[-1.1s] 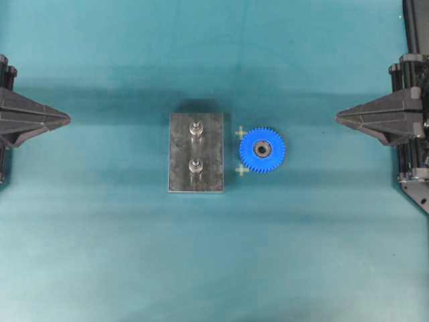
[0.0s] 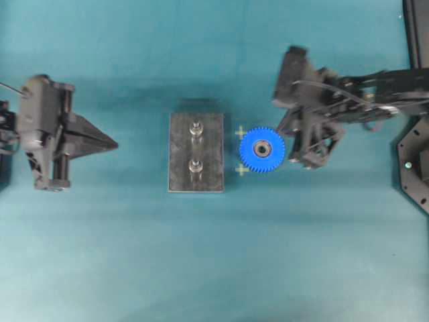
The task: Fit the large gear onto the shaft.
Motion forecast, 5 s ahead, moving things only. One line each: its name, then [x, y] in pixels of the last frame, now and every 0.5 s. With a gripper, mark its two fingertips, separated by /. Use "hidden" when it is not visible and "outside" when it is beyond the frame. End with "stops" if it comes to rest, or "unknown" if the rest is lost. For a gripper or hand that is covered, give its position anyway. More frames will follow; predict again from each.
large blue gear: [262, 150] [262, 150] [262, 150] [262, 150] [262, 150] [260, 145] [238, 129] [206, 118] [197, 121] stops
robot's left gripper: [121, 146]/[121, 148] [139, 150]/[139, 151] [146, 151]/[146, 152] [147, 151]/[147, 152] [147, 151]/[147, 153] [148, 151]/[148, 152] [148, 151]/[148, 152] [148, 153]/[148, 155] [148, 155]/[148, 156] stops
robot's right gripper: [279, 132]/[279, 132] [264, 151]/[271, 126] [264, 150]/[274, 118] [260, 150]/[271, 119] [259, 151]/[268, 124] [261, 147]/[267, 129] [240, 124]/[247, 105] [202, 116]/[209, 97] [194, 118]/[200, 98] [194, 117]/[201, 98] [195, 120]/[203, 95]

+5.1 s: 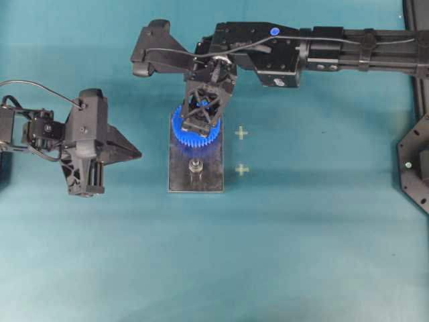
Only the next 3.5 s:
robot's right gripper: [194, 122]/[204, 94] [190, 130]/[198, 101] [189, 142]/[197, 113] [185, 128]/[194, 100] [187, 130]/[195, 101] [185, 136]/[195, 109] [196, 124]/[205, 95] [232, 140]/[239, 109]

